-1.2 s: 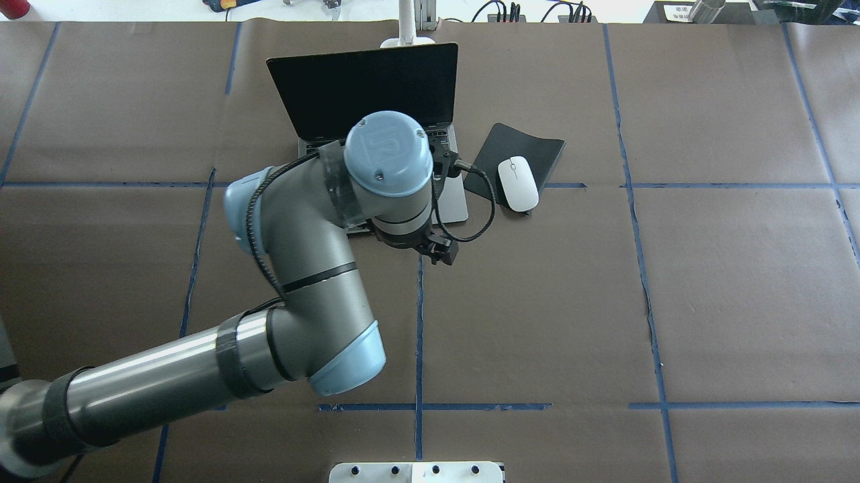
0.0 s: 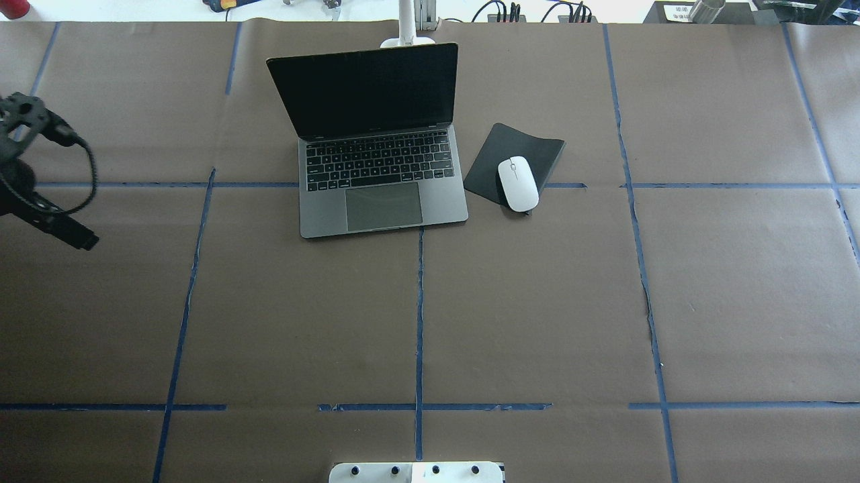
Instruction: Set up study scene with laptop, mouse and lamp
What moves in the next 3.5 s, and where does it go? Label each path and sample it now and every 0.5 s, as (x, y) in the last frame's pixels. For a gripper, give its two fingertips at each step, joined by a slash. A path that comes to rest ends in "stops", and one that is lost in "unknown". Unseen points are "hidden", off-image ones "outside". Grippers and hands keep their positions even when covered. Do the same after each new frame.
robot's left gripper: (36, 214)/(83, 243) outside outside outside outside outside stops

